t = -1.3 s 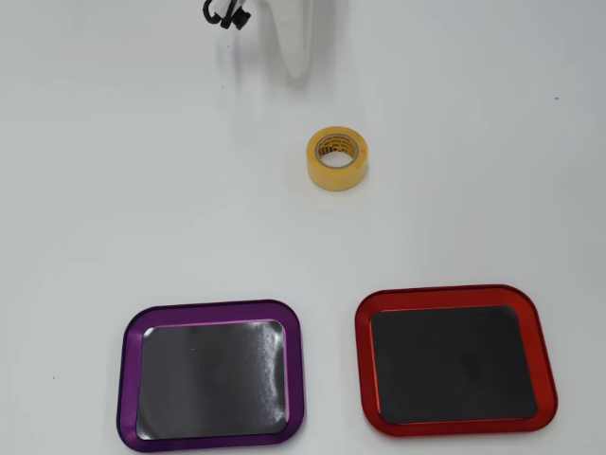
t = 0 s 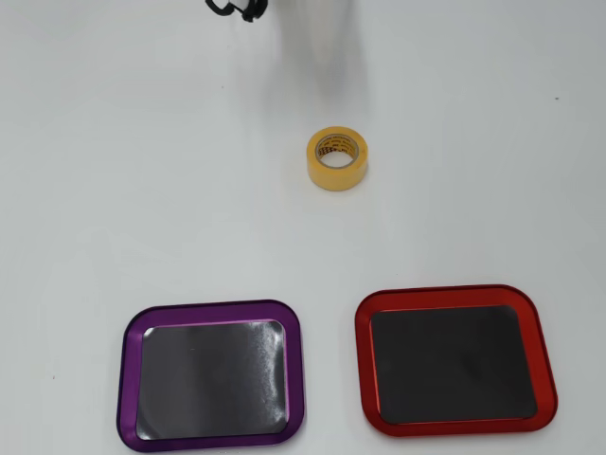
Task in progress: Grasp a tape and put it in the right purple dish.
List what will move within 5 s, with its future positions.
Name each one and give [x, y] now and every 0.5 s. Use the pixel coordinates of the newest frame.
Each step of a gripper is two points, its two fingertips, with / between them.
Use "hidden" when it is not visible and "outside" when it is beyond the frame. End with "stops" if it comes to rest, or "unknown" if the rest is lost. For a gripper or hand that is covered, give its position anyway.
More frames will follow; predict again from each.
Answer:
yellow tape roll: [337, 158] [337, 158] [337, 158] [330, 153] [311, 140] [292, 127] [253, 182] [210, 255] [199, 330] [230, 392] [230, 392]
gripper: [313, 56]/[316, 59] [325, 108]/[328, 116] [331, 125]/[341, 145] [329, 133]/[339, 153] [332, 133]/[332, 134] [291, 122]/[291, 122] [191, 173]/[191, 172] [159, 280]/[158, 281] [197, 294]/[197, 295] [214, 286]/[211, 296] [186, 83]/[179, 84]

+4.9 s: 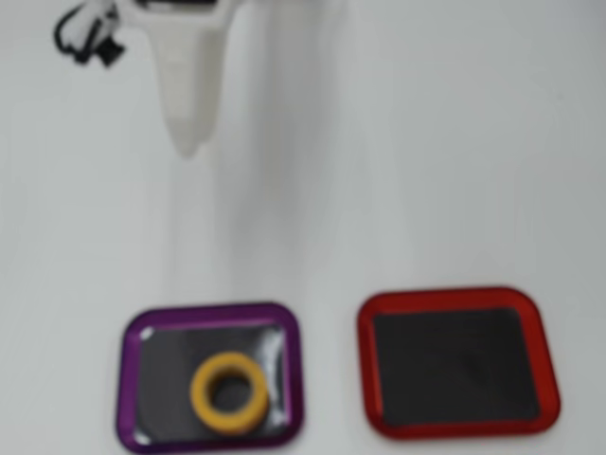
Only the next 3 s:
gripper: [187, 137]/[181, 142] [226, 18]/[221, 17] [256, 77]/[253, 78] [291, 77]/[291, 78] [296, 75]/[296, 75] stops

